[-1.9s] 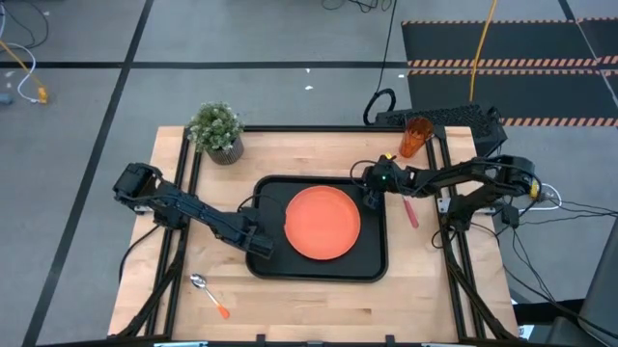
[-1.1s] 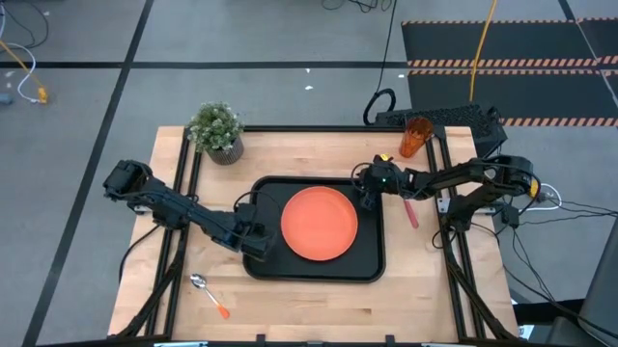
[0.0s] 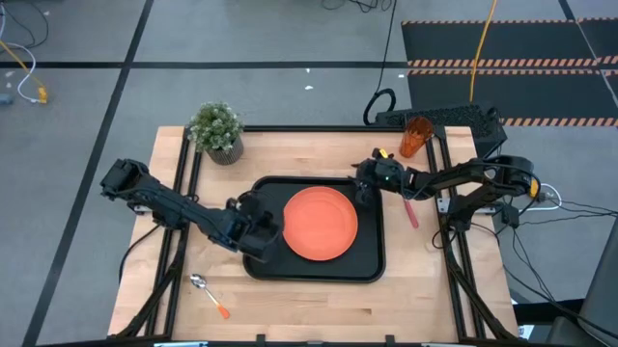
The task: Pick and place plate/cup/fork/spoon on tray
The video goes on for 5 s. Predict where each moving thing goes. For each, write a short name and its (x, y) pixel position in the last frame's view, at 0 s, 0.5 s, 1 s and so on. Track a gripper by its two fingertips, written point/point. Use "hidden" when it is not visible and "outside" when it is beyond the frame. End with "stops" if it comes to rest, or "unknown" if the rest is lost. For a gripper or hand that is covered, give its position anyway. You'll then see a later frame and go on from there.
translucent amber cup: (415, 137) (415, 137) (415, 137) (415, 137) (415, 137) (415, 137) (415, 137) (414, 134) (399, 138) (362, 152) (337, 159)
robot's left gripper: (267, 203)/(274, 207) (286, 173)/(294, 179) (322, 183)/(325, 193) (312, 173)/(314, 184) (300, 150)/(302, 160) (286, 149)/(288, 159) (287, 150)/(288, 160) (286, 149)/(288, 160) (285, 145)/(287, 155) stops
robot's right gripper: (346, 175)/(349, 166) (356, 147)/(363, 138) (393, 127)/(402, 118) (409, 126)/(418, 117) (411, 127)/(420, 120) (407, 134)/(415, 128) (404, 140)/(411, 134) (409, 141)/(411, 138) (399, 144)/(399, 144) (364, 160)/(364, 160) (338, 167)/(338, 167)

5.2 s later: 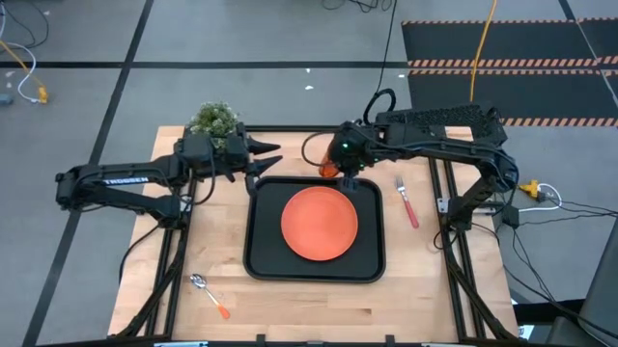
translucent amber cup: (334, 159) (357, 167) (363, 177) (363, 180) stops
robot's right gripper: (337, 167)/(337, 167) (358, 174)/(358, 174) (365, 187)/(365, 187) (361, 190)/(361, 190) (361, 190)/(361, 190) (360, 192)/(362, 188) (367, 189)/(369, 182) (399, 173)/(403, 166) (406, 189)/(410, 182) (406, 202)/(410, 197) (406, 204)/(411, 199)

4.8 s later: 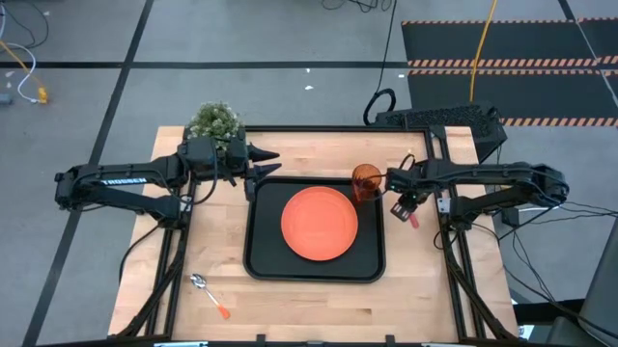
pink-handled fork: (407, 202) (407, 202) (407, 202) (406, 202) (405, 200) (403, 200) (402, 199) (401, 205) (400, 220) stops
robot's right gripper: (408, 204)/(412, 198) (409, 208)/(414, 204) (409, 216)/(414, 212) (410, 214)/(413, 212) (406, 212)/(408, 210) (407, 203)/(410, 201) (398, 190)/(401, 188) (407, 204)/(410, 203) (408, 233)/(410, 232) (399, 222)/(401, 221) (382, 228)/(383, 227)

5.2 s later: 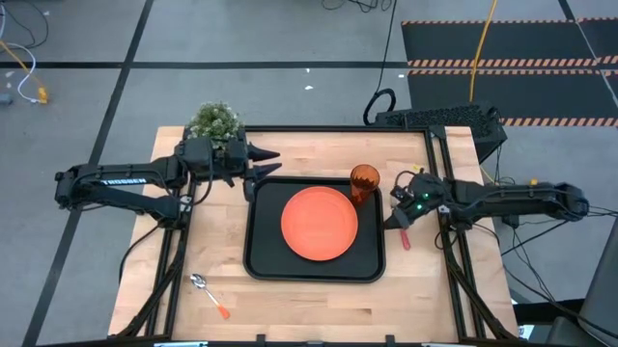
pink-handled fork: (400, 223) (400, 223) (400, 223) (400, 223) (400, 223) (400, 223) (400, 223) (398, 223) (395, 231) (373, 256) (340, 244)
robot's left gripper: (279, 155)/(281, 165) (280, 165)/(281, 175) (283, 177)/(283, 186) (262, 184)/(260, 195) (258, 167)/(258, 178) (257, 164)/(257, 175) (257, 166)/(258, 177) (257, 163)/(258, 174) (259, 160)/(261, 171) stops
robot's right gripper: (379, 229)/(380, 228) (381, 239)/(379, 236) (399, 249)/(396, 243) (356, 229)/(356, 225) (371, 226)/(373, 223) (395, 224)/(401, 221) (397, 226)/(405, 222) (405, 224)/(407, 223) (405, 229)/(406, 228) (371, 258)/(372, 256) (341, 254)/(342, 252)

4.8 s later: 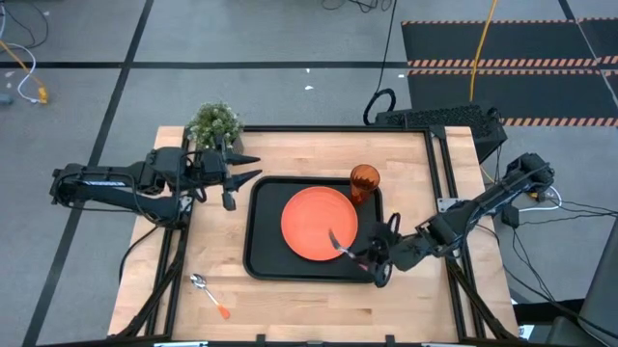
pink-handled fork: (350, 254) (326, 229) (300, 230) (296, 222) (293, 214) (295, 200) (302, 189) (305, 187) (308, 186) (306, 185) (300, 182)
robot's left gripper: (260, 159)/(261, 170) (260, 159)/(261, 170) (260, 160)/(262, 171) (260, 161)/(262, 172) (260, 164)/(262, 174) (274, 170)/(275, 181) (279, 164)/(283, 178) (289, 179)/(290, 193) (289, 180)/(289, 194) (296, 180)/(296, 193) (296, 177)/(296, 178)
robot's right gripper: (353, 258)/(354, 257) (324, 230)/(325, 228) (295, 232)/(296, 231) (278, 255)/(278, 252) (291, 211)/(292, 209) (296, 197)/(297, 195) (309, 188)/(310, 186) stops

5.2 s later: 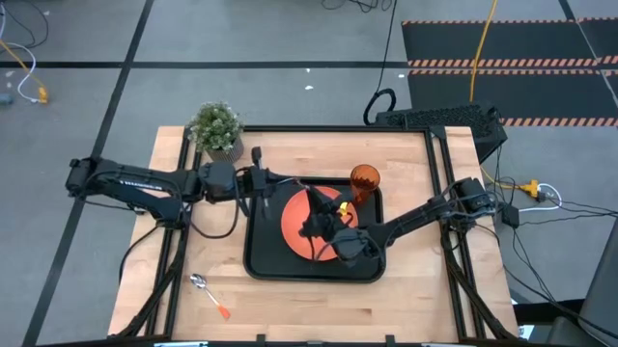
pink-handled fork: (299, 182) (293, 176) (277, 200) (268, 213) (263, 220) (259, 225) (260, 220) (266, 215) stops
robot's left gripper: (294, 177)/(294, 178) (280, 169)/(280, 170) (262, 191)/(262, 192) (262, 209)/(262, 209) (253, 210)/(253, 211) (262, 211)/(262, 212) (265, 193)/(265, 196) (265, 190)/(267, 193) (264, 191)/(266, 195) (260, 210)/(260, 214) (222, 237)/(222, 241)
robot's right gripper: (311, 188)/(313, 187) (321, 202)/(323, 200) (324, 206)/(325, 205) (323, 212)/(324, 211) (313, 213)/(314, 211) (317, 211)/(318, 209) (323, 214)/(324, 213) (326, 216)/(327, 214) (326, 215)/(327, 213) (326, 214)/(327, 213) (314, 200)/(314, 198)

